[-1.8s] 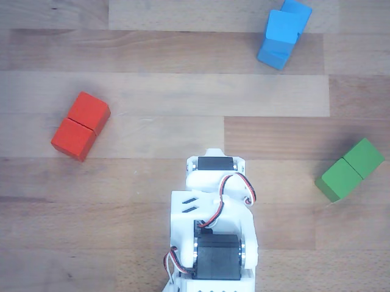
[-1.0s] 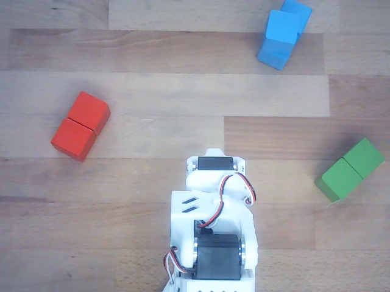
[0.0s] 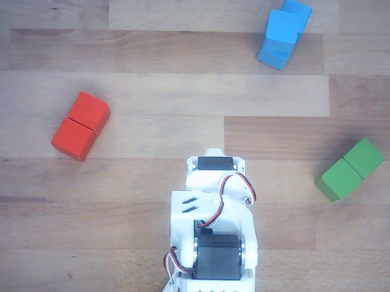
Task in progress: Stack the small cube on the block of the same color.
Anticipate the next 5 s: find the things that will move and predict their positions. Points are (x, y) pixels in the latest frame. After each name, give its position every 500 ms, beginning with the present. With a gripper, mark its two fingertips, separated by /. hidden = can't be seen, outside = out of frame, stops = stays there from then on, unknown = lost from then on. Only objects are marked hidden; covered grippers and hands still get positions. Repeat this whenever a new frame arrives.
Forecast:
small blue cube: (282, 32) (282, 32) (282, 32) hidden hidden (218, 135) (218, 135) (218, 135) hidden hidden hidden
white robot gripper: (214, 150)/(214, 158) (214, 150)/(214, 158) (214, 150)/(214, 158) (214, 150)/(214, 158) (214, 150)/(214, 158) (214, 150)/(214, 159) (215, 141)/(215, 150) (217, 122)/(217, 131) (218, 118)/(218, 130) (217, 120)/(218, 146) (216, 117)/(218, 155)

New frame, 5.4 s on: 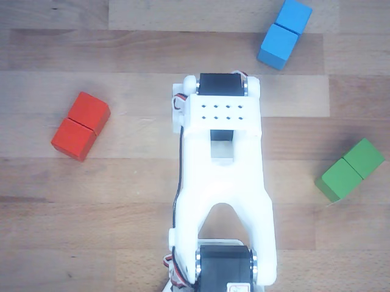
white robot gripper: (216, 117)/(218, 154) (217, 124)/(218, 150) (217, 117)/(218, 141) (240, 68)/(239, 93) (278, 16)/(273, 42) (288, 14)/(282, 40) (291, 15)/(285, 41) (288, 17)/(283, 43) (288, 13)/(281, 44) (290, 7)/(283, 44) (345, 27)/(328, 62)

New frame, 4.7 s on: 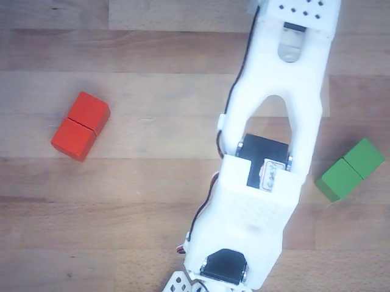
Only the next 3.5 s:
white robot gripper: (292, 5)/(284, 44) (356, 36)/(337, 70) (303, 56)/(293, 85) (212, 108)/(214, 125) (206, 129)/(207, 139) (212, 138)/(213, 147) (216, 143)/(216, 151) (216, 143)/(216, 151)

